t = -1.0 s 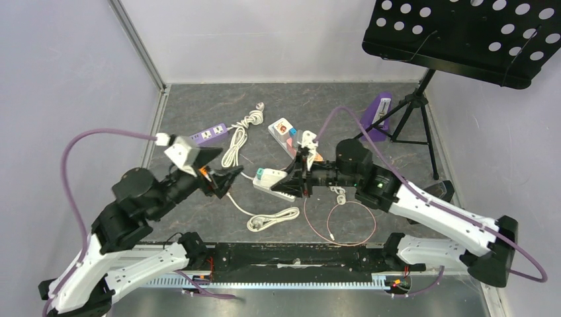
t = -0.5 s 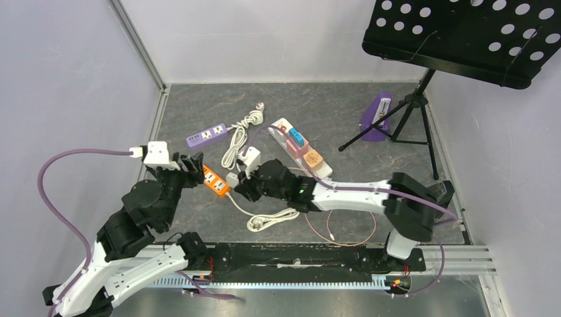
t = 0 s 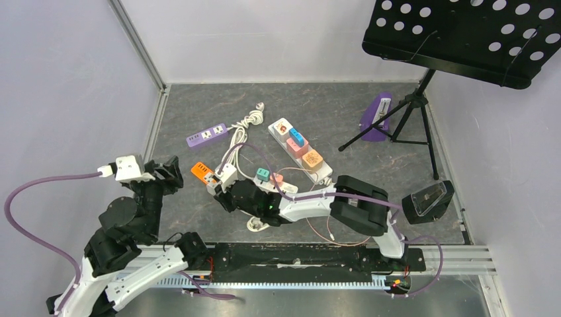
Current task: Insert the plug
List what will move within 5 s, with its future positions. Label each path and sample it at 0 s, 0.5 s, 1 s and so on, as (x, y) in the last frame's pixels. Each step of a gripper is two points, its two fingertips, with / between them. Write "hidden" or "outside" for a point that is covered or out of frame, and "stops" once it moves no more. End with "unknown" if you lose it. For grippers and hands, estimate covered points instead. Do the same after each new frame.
robot's right gripper: (216, 194)/(218, 191) (212, 185)/(215, 182) (213, 182)/(216, 179) (216, 183)/(218, 180) (214, 184)/(217, 182) (214, 187)/(217, 184) (216, 187)/(219, 184) (215, 186)/(218, 183) (213, 185)/(224, 175) (215, 180)/(228, 170) (216, 172)/(222, 167)

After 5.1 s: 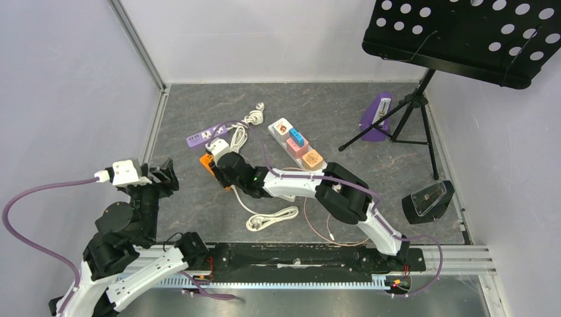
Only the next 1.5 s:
robot's left gripper: (149, 162)/(170, 158) (151, 163)/(173, 160) (166, 172)/(188, 171) (163, 178)/(183, 179)
robot's right gripper: (217, 173)/(222, 169) (213, 179)/(229, 166) (256, 157)/(282, 142) (363, 149)/(391, 144)

